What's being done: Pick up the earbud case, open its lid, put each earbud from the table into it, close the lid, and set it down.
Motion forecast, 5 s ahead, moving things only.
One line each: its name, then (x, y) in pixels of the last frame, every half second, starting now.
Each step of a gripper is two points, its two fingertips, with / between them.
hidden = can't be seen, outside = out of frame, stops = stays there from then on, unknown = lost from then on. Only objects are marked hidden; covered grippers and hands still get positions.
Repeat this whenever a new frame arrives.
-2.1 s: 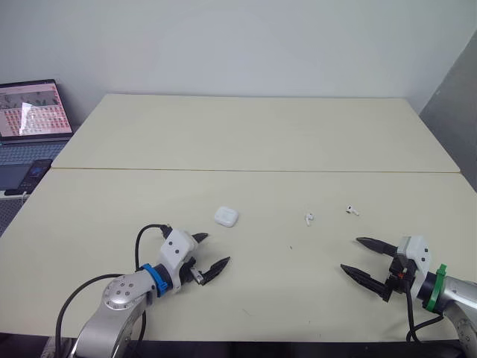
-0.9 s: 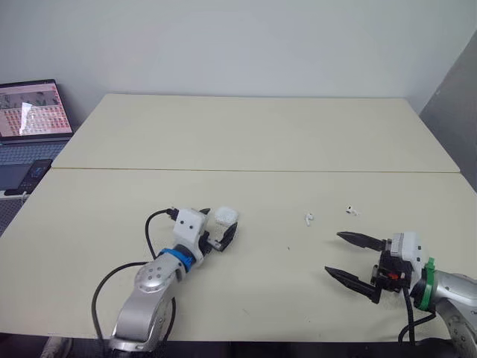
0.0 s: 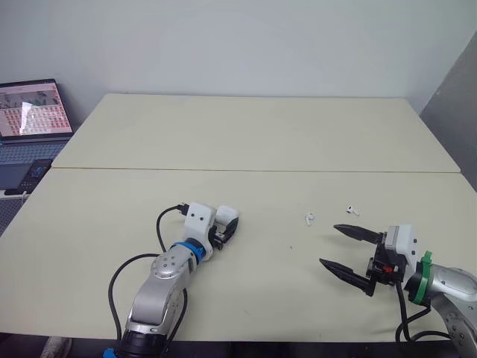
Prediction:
white earbud case: (227, 216) (267, 189) (289, 186) (290, 190) (288, 191) (301, 198) (290, 239) (290, 242) (290, 244) (289, 244) (286, 242)
left gripper: (218, 211)/(238, 218) (258, 181)/(279, 196) (281, 176)/(301, 195) (283, 178)/(304, 200) (282, 177)/(309, 204) (279, 230)/(291, 257) (282, 229)/(291, 255) (283, 235)/(290, 253) (285, 240)/(290, 252) stops
right gripper: (333, 226)/(319, 259) (323, 200)/(307, 215) (305, 187)/(294, 187) (297, 188)/(291, 187) (299, 190)/(292, 189) (312, 197)/(304, 198) (302, 230)/(295, 239) (301, 232)/(293, 241) (299, 231)/(291, 245) (299, 223)/(288, 246) (308, 209)/(292, 229)

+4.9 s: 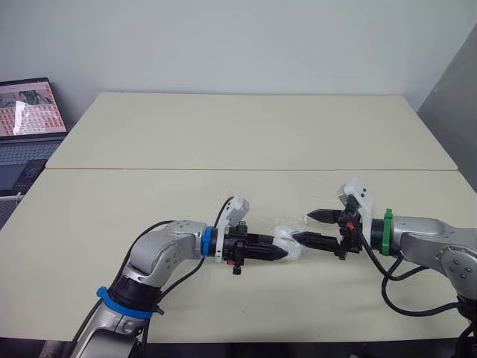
white earbud case: (288, 243) (277, 235) (255, 230) (251, 228) (251, 226) (250, 226) stops
white earbud: (307, 217) (304, 217) (303, 215) hidden hidden (303, 219) (301, 219) (302, 219) (301, 221) stops
left gripper: (283, 241)/(288, 254) (274, 235)/(279, 244) (253, 232)/(259, 239) (248, 230)/(255, 237) (249, 228)/(256, 236) (247, 228)/(255, 235) stops
right gripper: (306, 215)/(291, 236) (313, 186)/(296, 204) (314, 201)/(299, 215) (309, 204)/(299, 214) (304, 204)/(298, 209) (312, 218)/(310, 221) (318, 206)/(312, 213) (315, 193)/(304, 208) (311, 199)/(302, 216) (307, 205)/(301, 224) (301, 212)/(296, 227)

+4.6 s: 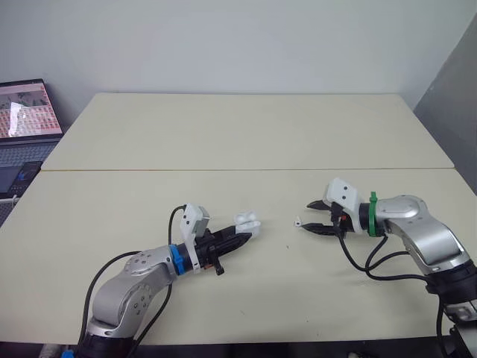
white earbud: (299, 222) (299, 223) (300, 223) hidden (300, 222) (300, 222) (302, 224) (310, 230) hidden hidden hidden
right gripper: (306, 207)/(300, 226) (300, 214)/(295, 228) (295, 220)/(292, 228) (295, 223)/(294, 225) (303, 214)/(306, 243) (286, 215)/(300, 241) (291, 219)/(307, 243) (302, 222)/(317, 245) (303, 227)/(312, 241) (303, 231)/(308, 237) (304, 230)/(307, 235)

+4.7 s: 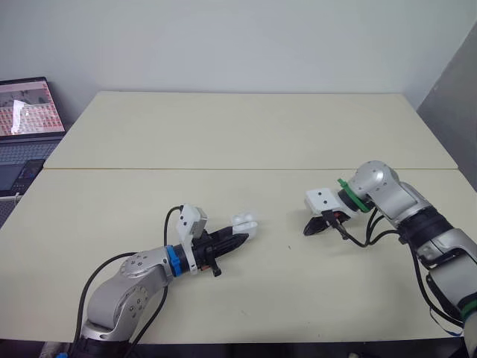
white earbud: hidden hidden hidden (312, 228) (315, 228) (343, 257) (360, 275) stops
right gripper: (303, 233)/(306, 236) (304, 228)/(308, 235) (305, 224)/(310, 235) (306, 220)/(312, 234) (310, 225)/(313, 233) (337, 255)/(341, 263) (350, 266)/(359, 283) (348, 252)/(364, 285) (359, 250)/(369, 279) (363, 262)/(368, 277) (364, 270)/(364, 273)

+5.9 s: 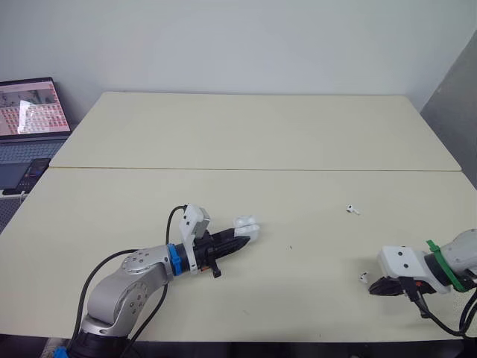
white earbud: (364, 278) (361, 274) (359, 271) (361, 273) (361, 274) (361, 272) (361, 269) (361, 265) hidden hidden hidden
right gripper: (369, 290)/(370, 293) (364, 280)/(365, 283) (359, 269)/(360, 273) (359, 266)/(360, 268) (361, 274)/(362, 277) (363, 272)/(366, 282) (362, 260)/(371, 280) (362, 248)/(375, 278) (355, 248)/(371, 283) (353, 250)/(368, 277) (357, 259)/(364, 270)

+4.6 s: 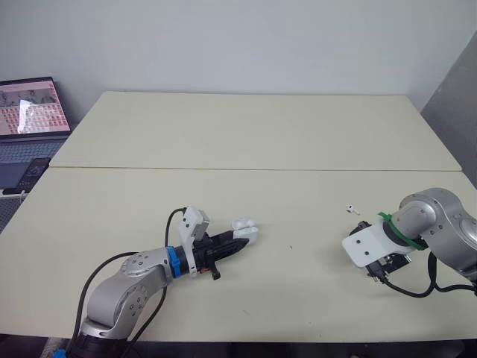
white earbud case: (245, 231) (245, 231) (245, 231) (252, 216) (265, 182) (278, 167) (279, 165) (278, 165) (272, 174) (261, 189) (260, 189)
white earbud: hidden hidden hidden (320, 204) (304, 168) (284, 148) (277, 158) (277, 164) (272, 175) (260, 191) (259, 191)
left gripper: (242, 231)/(250, 239) (242, 231)/(250, 239) (242, 231)/(250, 239) (248, 217)/(258, 225) (260, 184)/(272, 190) (273, 169)/(286, 173) (274, 168)/(287, 173) (272, 169)/(285, 174) (267, 177)/(279, 182) (256, 192)/(268, 196) (255, 192)/(267, 197)
right gripper: (353, 250)/(367, 275) (359, 261)/(363, 268) (359, 262)/(363, 268) (332, 225)/(335, 233) (302, 163)/(299, 171) (285, 143)/(278, 148) (279, 153)/(271, 157) (282, 157)/(268, 164) (323, 144)/(303, 159) (359, 189)/(341, 206) (352, 199)/(339, 211)

